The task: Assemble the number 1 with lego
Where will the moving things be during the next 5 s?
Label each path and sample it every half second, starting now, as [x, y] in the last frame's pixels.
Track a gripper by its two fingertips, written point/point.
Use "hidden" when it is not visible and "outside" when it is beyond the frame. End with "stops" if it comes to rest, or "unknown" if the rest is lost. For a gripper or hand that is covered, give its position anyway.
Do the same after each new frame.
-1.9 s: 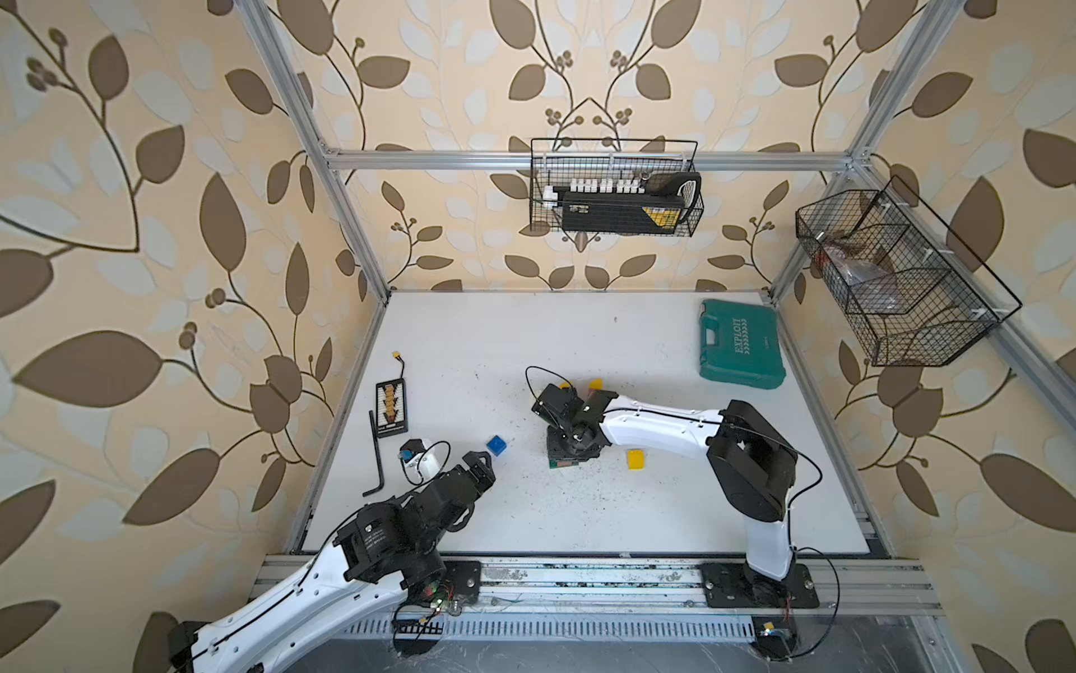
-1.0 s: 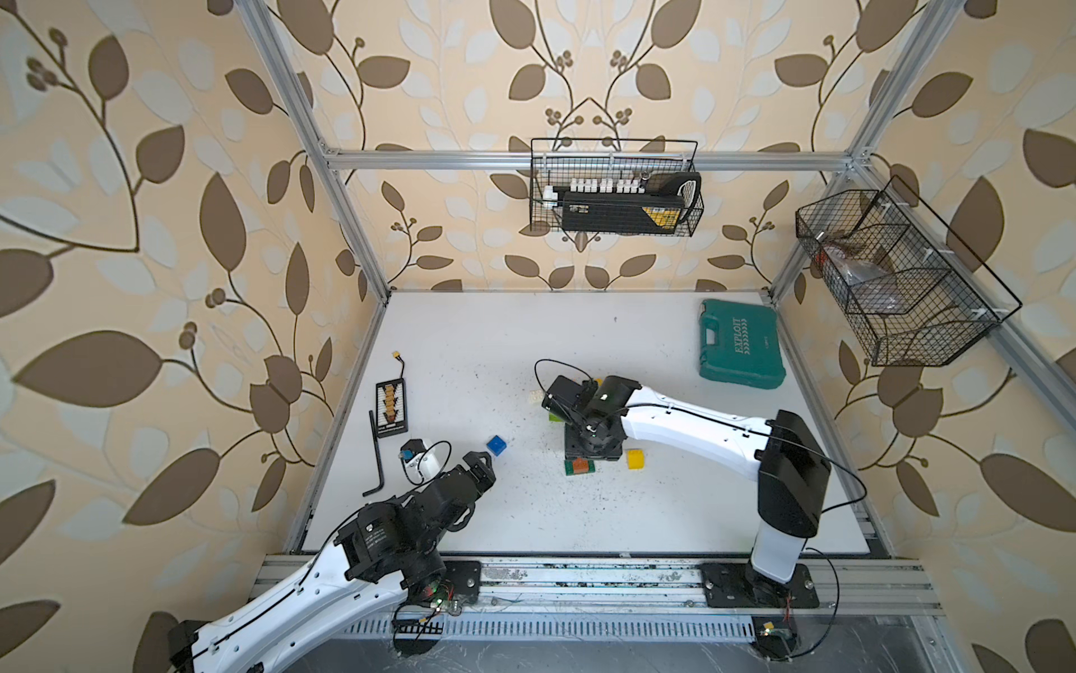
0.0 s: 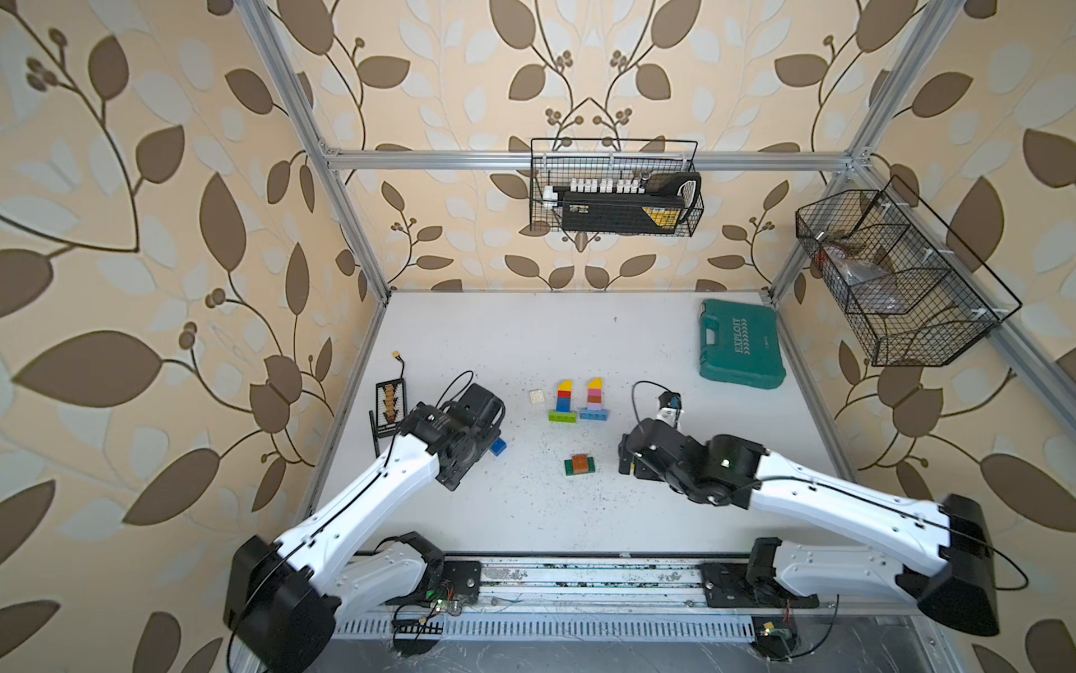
blue lego brick: [496, 446] [496, 446] [496, 446] [496, 446] [496, 447] [496, 447] [536, 437] [573, 443] [580, 452] [582, 462] [582, 463]
robot's left gripper: [453, 470]/[483, 435] [484, 444]/[512, 419] [488, 459]/[511, 439] [485, 455]/[505, 441] [487, 451]/[504, 440] [490, 452]/[502, 445] [521, 438]/[535, 433] [570, 443]/[584, 441] [574, 454]/[589, 452] [575, 464]/[589, 462] [575, 465]/[589, 463]

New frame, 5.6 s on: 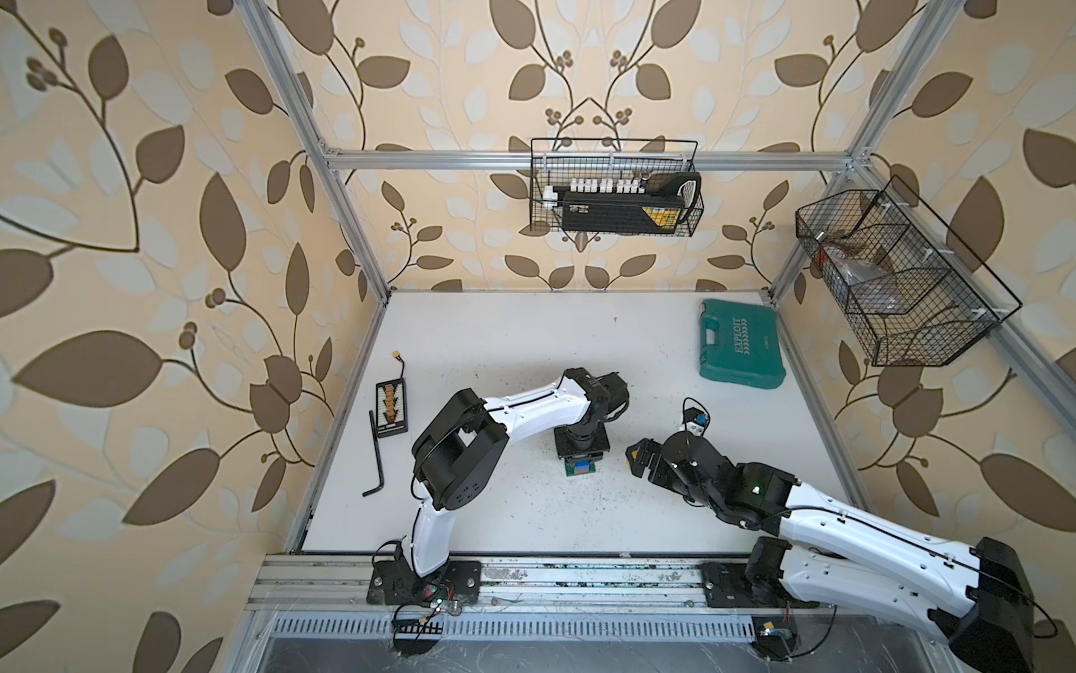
white lego brick: hidden hidden hidden hidden [536, 397] [536, 397] [536, 397] [531, 400] [572, 441] [576, 452] [574, 458]
robot's left gripper: [575, 466]/[590, 464] [574, 464]/[589, 466] [561, 461]/[585, 465] [547, 432]/[581, 431] [516, 388]/[546, 378] [522, 393]/[549, 386] [529, 399]/[545, 396] [527, 404]/[539, 402] [564, 437]/[579, 437] [569, 451]/[584, 451] [564, 460]/[579, 461]

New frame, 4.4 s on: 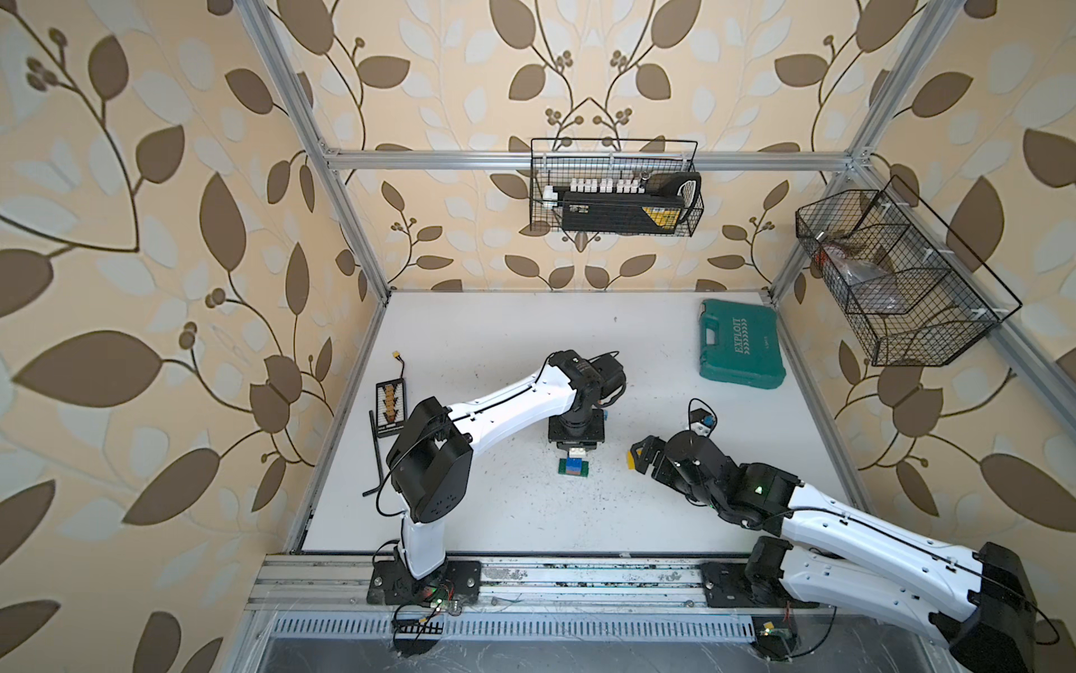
robot's left gripper: [571, 448]/[586, 448] [564, 460]/[579, 461] [568, 457]/[582, 458] [569, 457]/[583, 459] [569, 459]/[583, 461] [570, 460]/[584, 461] [562, 468]/[590, 469] [554, 449]/[599, 449] [504, 482]/[548, 465] [502, 484]/[540, 463] [492, 481]/[529, 459]
robot's right gripper: [634, 449]/[671, 468] [633, 450]/[671, 468] [633, 450]/[671, 469] [633, 450]/[670, 469] [633, 450]/[670, 469] [633, 450]/[670, 469] [633, 451]/[671, 469] [639, 451]/[676, 471] [627, 477]/[664, 484] [604, 471]/[637, 480] [596, 441]/[625, 457]

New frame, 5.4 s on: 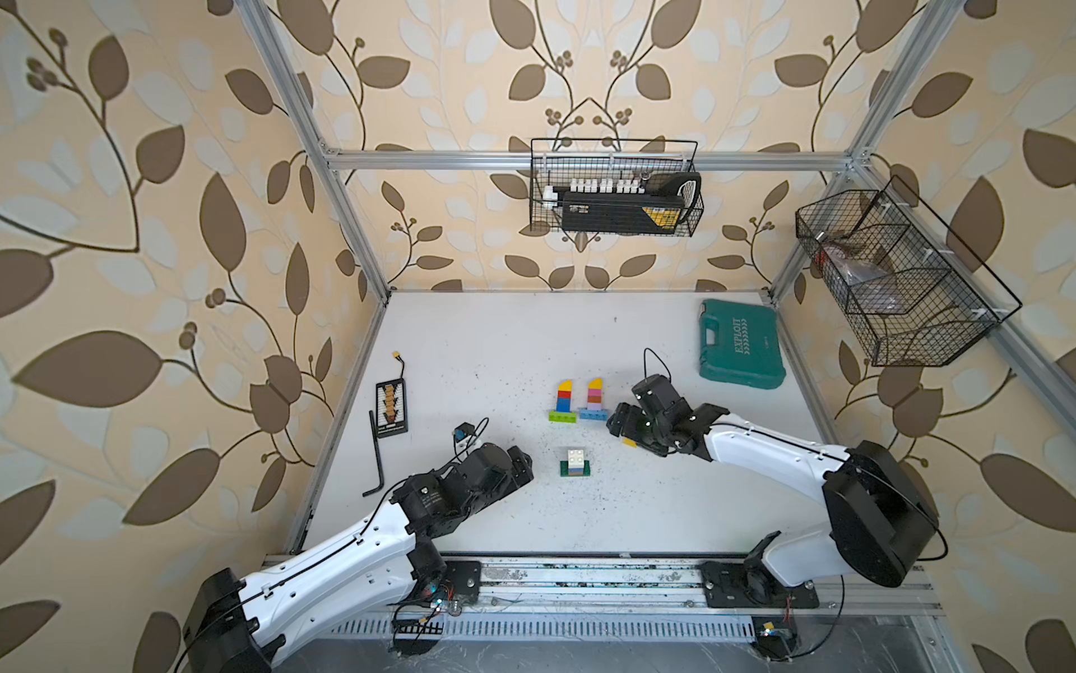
robot's right gripper: [608, 424]/[639, 438] [607, 417]/[640, 417] [604, 438]/[635, 438] [616, 443]/[650, 446] [616, 445]/[645, 448] [623, 446]/[644, 448] [626, 447]/[639, 448] [583, 445]/[597, 445] [570, 455]/[583, 455] stops

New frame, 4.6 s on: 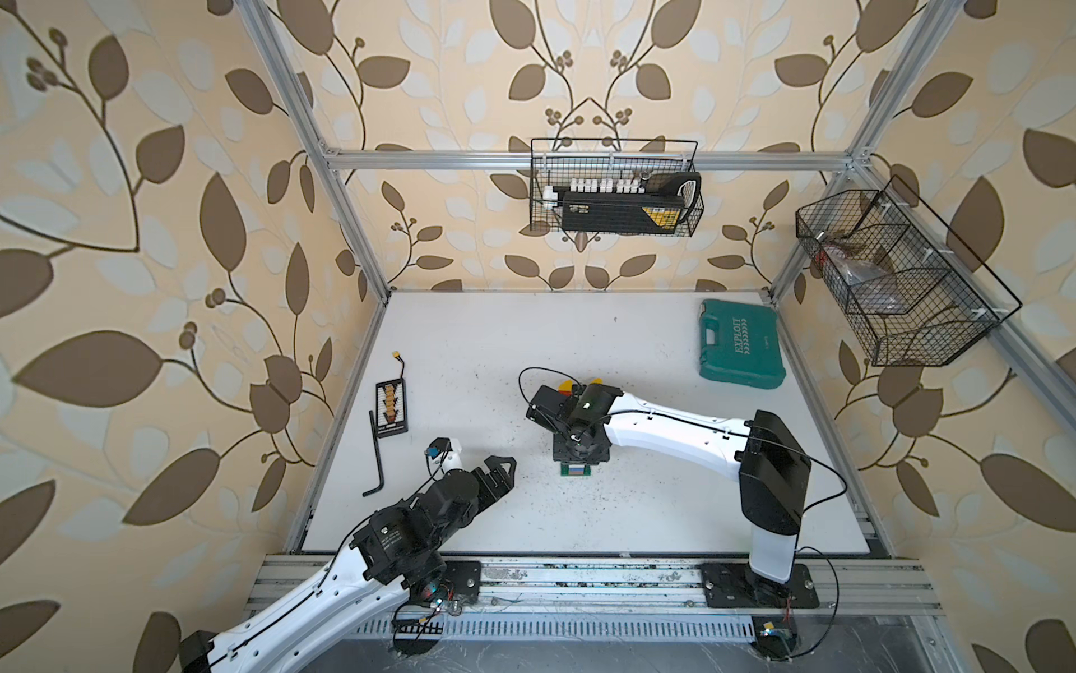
dark green long lego brick: [575, 468] [576, 465] [570, 461] hidden hidden hidden hidden [630, 463] [634, 470] stops
white lego brick: [575, 458] [576, 458] [570, 456] hidden hidden hidden hidden hidden [637, 452] stops
robot's right gripper: [570, 454]/[583, 454] [571, 452]/[583, 452] [564, 450]/[577, 449] [556, 463]/[591, 459] [555, 473]/[589, 469] [559, 454]/[586, 454] [571, 454]/[585, 454] [619, 450]/[634, 451] [625, 462]/[640, 462] stops

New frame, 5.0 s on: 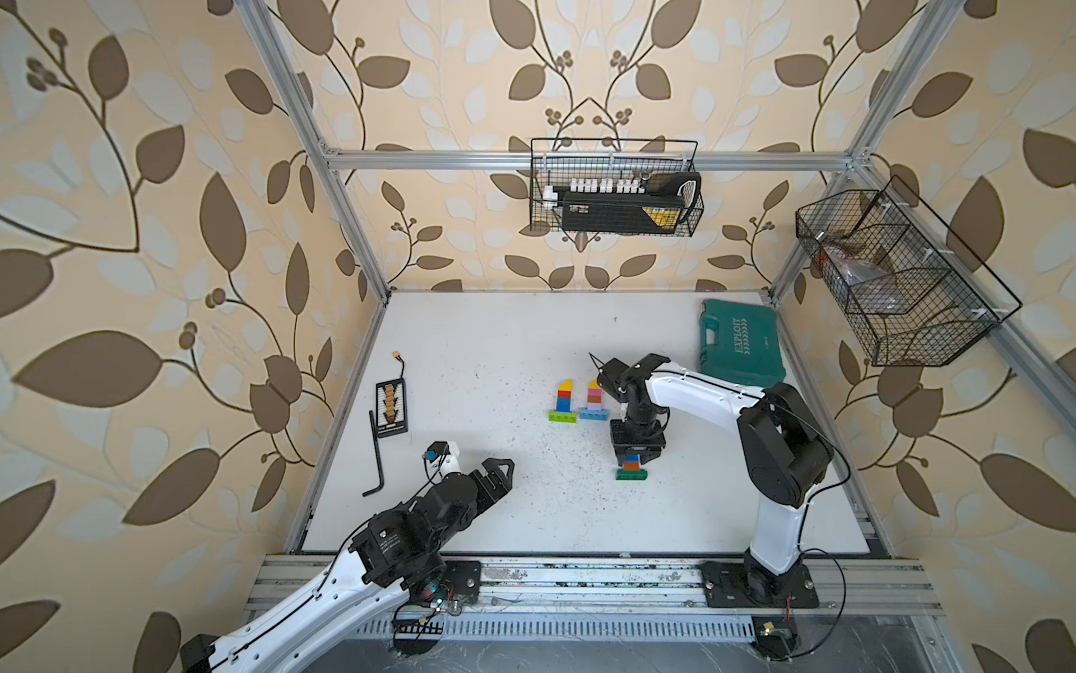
dark green long lego brick: [632, 474] hidden hidden hidden hidden hidden [630, 417] stops
orange lego brick: [630, 466] hidden hidden hidden hidden hidden [632, 411] stops
blue lego brick: [630, 459] hidden hidden hidden hidden [632, 404] stops
white lego brick: [630, 451] hidden hidden hidden hidden [632, 395] stops
yellow lego brick: hidden hidden hidden [630, 416] [632, 395] stops
robot's left gripper: [481, 487]/[511, 463] [481, 487]/[511, 463] [480, 489]/[511, 466] [480, 491]/[513, 468] [483, 489]/[517, 466] [484, 489]/[518, 466] [490, 482]/[527, 460] [493, 484]/[532, 460] [462, 487]/[503, 464] [393, 413]/[443, 389] [381, 400]/[425, 386]
robot's right gripper: [620, 463]/[641, 463] [619, 466]/[641, 467] [623, 487]/[630, 489] [624, 453]/[631, 455] [628, 435]/[633, 437] [621, 429]/[635, 433] [616, 428]/[636, 433] [633, 425]/[656, 433] [638, 419]/[661, 427] [701, 374]/[750, 391] [723, 382]/[769, 393]

